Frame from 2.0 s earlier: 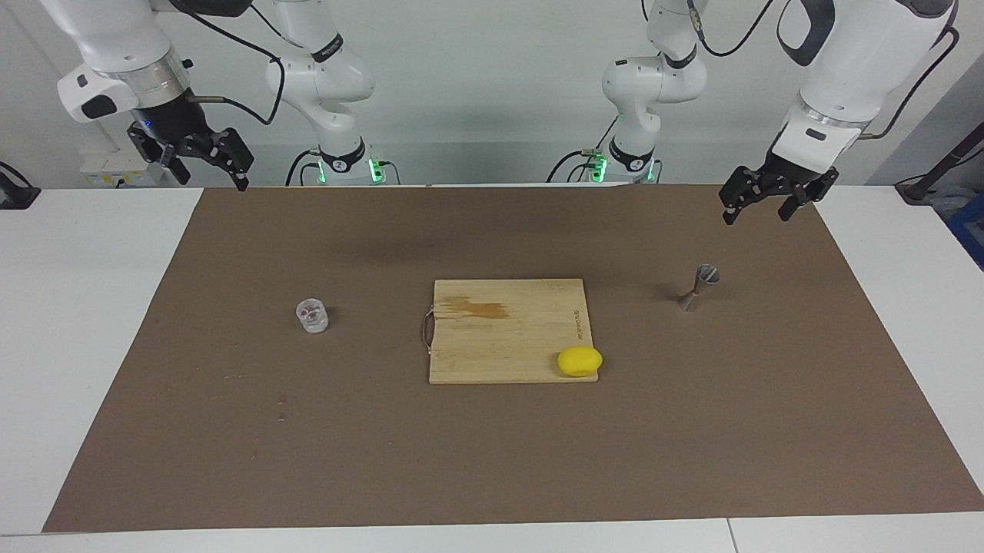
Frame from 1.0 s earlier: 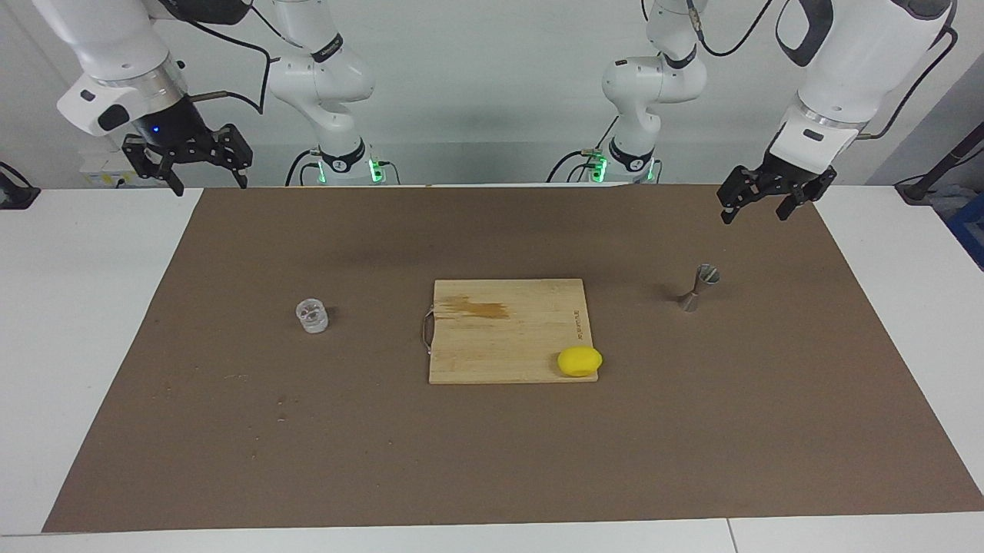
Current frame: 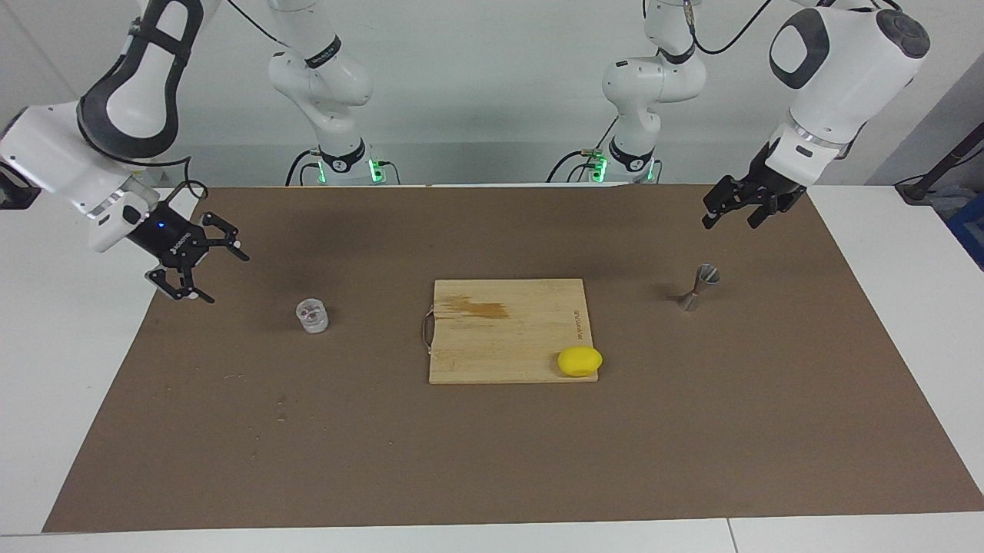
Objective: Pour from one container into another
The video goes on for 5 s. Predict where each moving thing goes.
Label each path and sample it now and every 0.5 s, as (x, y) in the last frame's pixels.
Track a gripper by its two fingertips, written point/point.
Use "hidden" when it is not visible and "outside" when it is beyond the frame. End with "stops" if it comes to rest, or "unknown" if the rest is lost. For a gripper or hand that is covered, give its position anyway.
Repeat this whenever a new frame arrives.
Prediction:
robot's left gripper: (709, 225)/(751, 224) (725, 218)/(761, 237) (730, 220)/(758, 257) (731, 220)/(750, 263) (723, 234)/(736, 275) (716, 235)/(728, 273) (712, 244)/(724, 280) (704, 256)/(715, 290) (700, 256)/(711, 290) stops
robot's right gripper: (214, 301)/(246, 262) (241, 321)/(265, 284) (262, 330)/(282, 294) (276, 328)/(295, 293) (282, 328)/(301, 293) (282, 332)/(302, 297) (290, 331)/(310, 296) (294, 333)/(315, 298) (298, 336)/(319, 301) (302, 337)/(321, 304) (307, 335)/(322, 309)

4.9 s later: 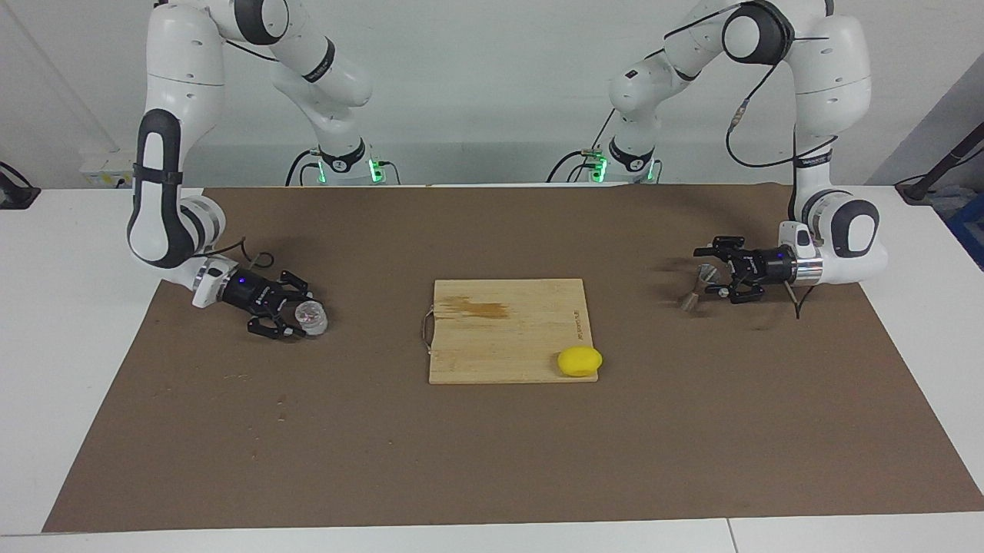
small clear glass: (311, 318) (311, 318) (310, 320) (310, 322) (316, 314) (329, 302) (345, 297) (347, 296) (349, 294) (354, 291) (357, 290)
metal jigger: (700, 287) (700, 287) (700, 287) (700, 287) (700, 287) (700, 286) (698, 286) (703, 287) (698, 289) (688, 290) (666, 285)
robot's left gripper: (695, 255)/(706, 289) (694, 253)/(705, 287) (691, 257)/(703, 291) (691, 257)/(704, 291) (692, 256)/(704, 289) (691, 257)/(702, 288) (689, 263)/(696, 281) (690, 269)/(693, 277) (686, 270)/(689, 278) (673, 271)/(675, 279) (653, 267)/(655, 275)
robot's right gripper: (307, 335)/(322, 309) (309, 333)/(322, 311) (310, 332)/(321, 313) (309, 336)/(320, 317) (315, 328)/(326, 307) (330, 315)/(340, 294) (349, 310)/(357, 289) (348, 310)/(357, 289) (349, 306)/(357, 284) (359, 304)/(367, 282) (360, 303)/(368, 281)

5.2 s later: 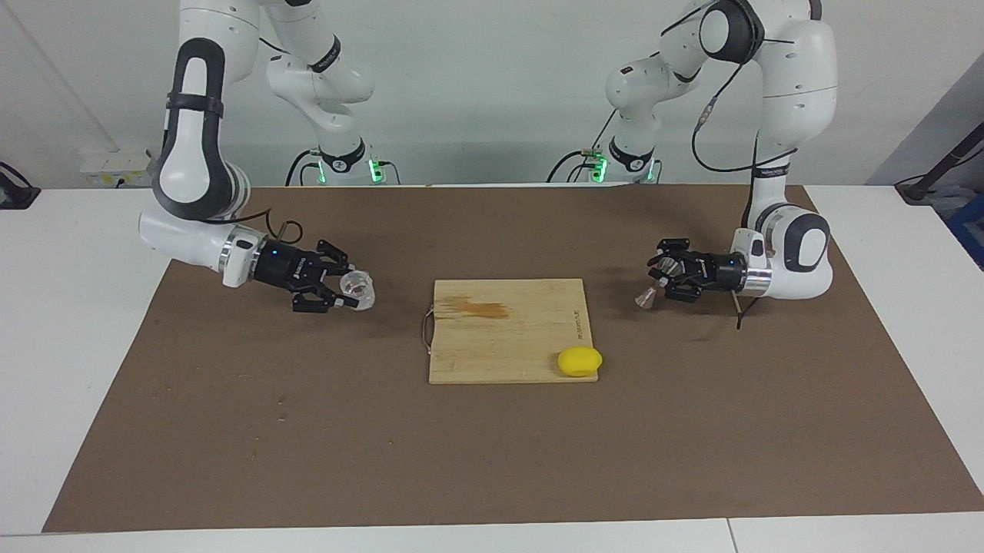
small clear glass: (357, 290) (355, 290) (353, 290) (352, 290) (352, 289) (352, 289) (352, 289) (352, 289) (359, 287) (381, 282) (391, 282)
metal jigger: (657, 283) (632, 280) (605, 278) (570, 280) (540, 284) (526, 287) (524, 292) (520, 296) stops
robot's left gripper: (644, 263)/(646, 272) (615, 261)/(617, 270) (587, 260)/(589, 269) (555, 264)/(557, 273) (514, 268)/(516, 277) (502, 277)/(505, 286) (501, 281)/(504, 290) (496, 286)/(499, 295) (494, 288)/(497, 297) (494, 278)/(504, 306) (499, 273)/(512, 310)
robot's right gripper: (360, 303)/(368, 282) (357, 304)/(365, 282) (356, 304)/(364, 282) (354, 304)/(362, 282) (354, 303)/(362, 281) (354, 303)/(362, 281) (354, 303)/(362, 281) (355, 303)/(362, 281) (361, 301)/(369, 279) (386, 295)/(391, 273) (396, 295)/(401, 274)

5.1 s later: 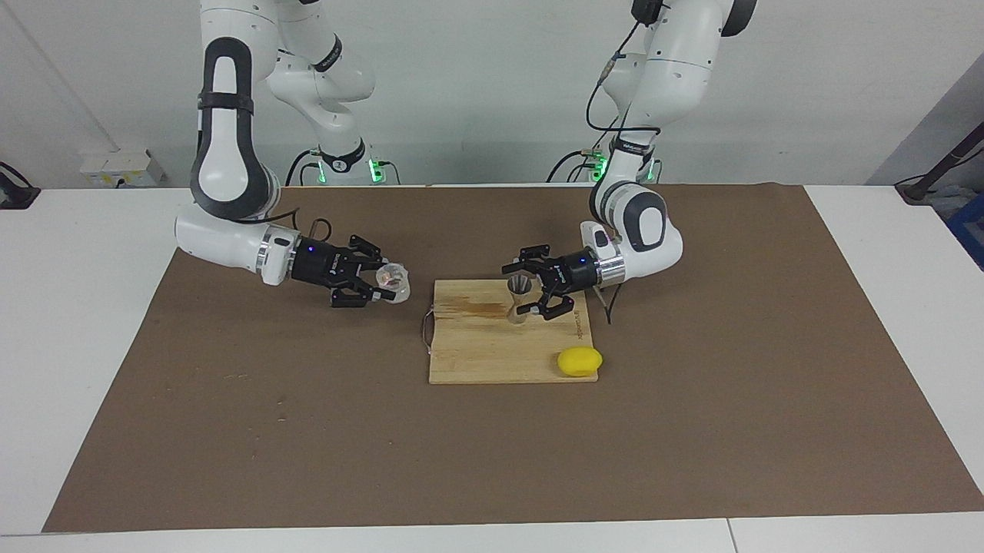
small clear glass: (392, 283) (413, 287) (443, 292) (467, 285) (486, 279) (490, 277) (492, 267) (495, 266) stops
robot's left gripper: (504, 274)/(518, 311) (542, 277)/(559, 314) (595, 274)/(613, 310) (650, 258)/(667, 292) (700, 224)/(717, 258) (731, 205)/(745, 237) (752, 219)/(769, 252) (757, 228)/(777, 264) (757, 222)/(783, 259) (750, 218)/(781, 253) (739, 214)/(774, 246)
robot's right gripper: (397, 296)/(402, 274) (415, 300)/(420, 278) (445, 307)/(452, 286) (471, 299)/(477, 278) (485, 293)/(492, 273) (492, 291)/(498, 271) (492, 281)/(497, 261) stops

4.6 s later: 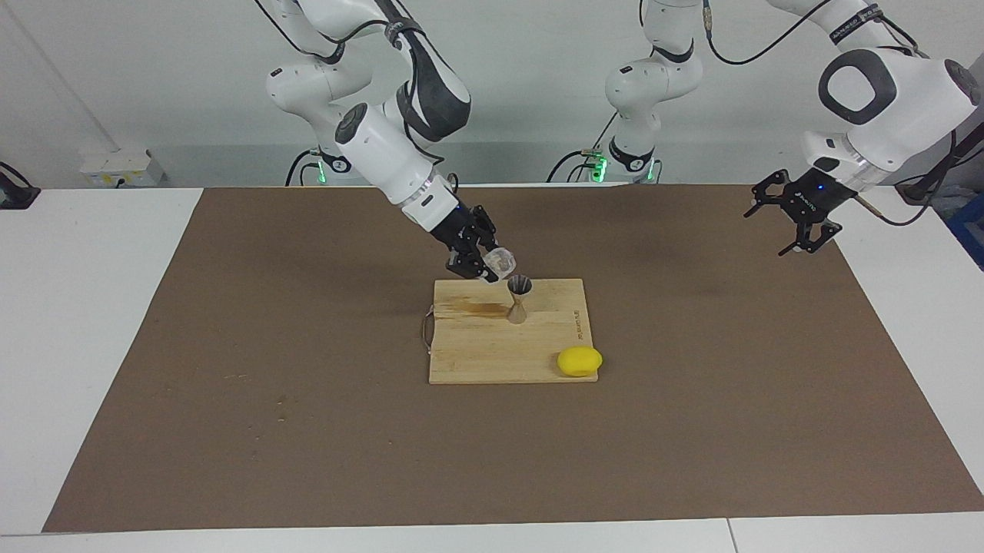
small clear glass: (498, 264) (501, 264) (503, 261) (504, 257) (504, 257) (503, 258) (504, 260) (511, 265) (511, 272) (470, 285) (416, 292)
robot's left gripper: (749, 217)/(781, 252) (737, 213)/(772, 244) (727, 208)/(764, 236) (725, 205)/(765, 229) (737, 194)/(781, 212) (760, 186)/(810, 201) (773, 196)/(826, 209) (777, 197)/(831, 208) (787, 200)/(835, 201) (801, 205)/(851, 200) (786, 223)/(837, 219)
robot's right gripper: (496, 280)/(502, 260) (497, 280)/(505, 260) (498, 277)/(506, 257) (499, 273)/(507, 253) (499, 271)/(507, 252) (497, 273)/(506, 254) (499, 273)/(508, 254) (507, 281)/(516, 261) (508, 287)/(518, 267) (480, 301)/(490, 280) (407, 308)/(417, 285)

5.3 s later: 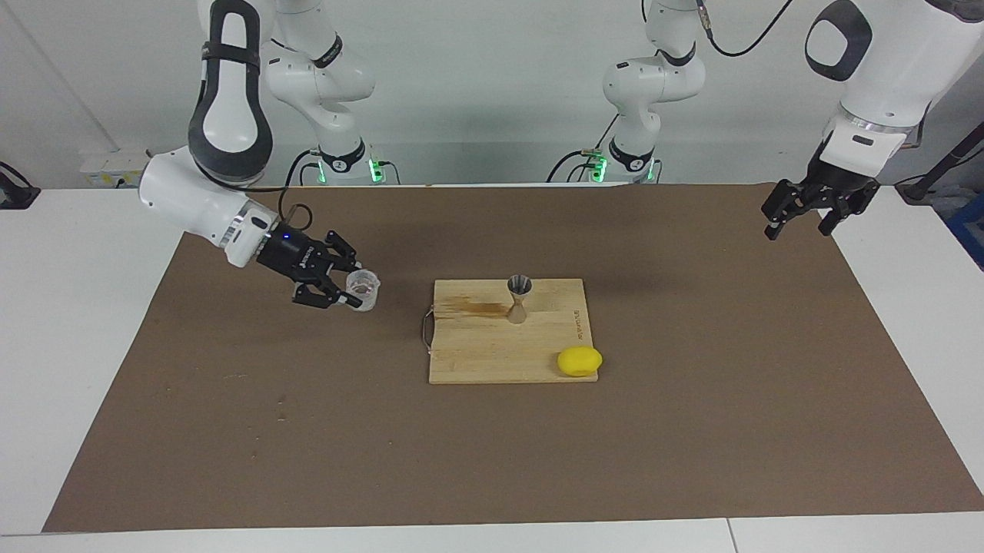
small clear glass: (361, 290) (315, 293) (287, 301) (266, 308) (270, 312) (280, 313) stops
robot's left gripper: (773, 236)/(822, 231) (778, 236)/(826, 231) (767, 232)/(815, 228) (765, 230)/(813, 225) (765, 222)/(815, 218) (766, 221)/(815, 218) (767, 221)/(817, 217) (767, 221)/(817, 217) (770, 221)/(820, 217) stops
robot's right gripper: (361, 304)/(370, 282) (314, 308)/(325, 287) (287, 314)/(298, 296) (266, 321)/(277, 303) (269, 324)/(280, 306) (279, 324)/(289, 306) (282, 323)/(292, 305) (279, 327)/(293, 302) (274, 330)/(293, 297) (256, 321)/(279, 286) (241, 307)/(269, 267)

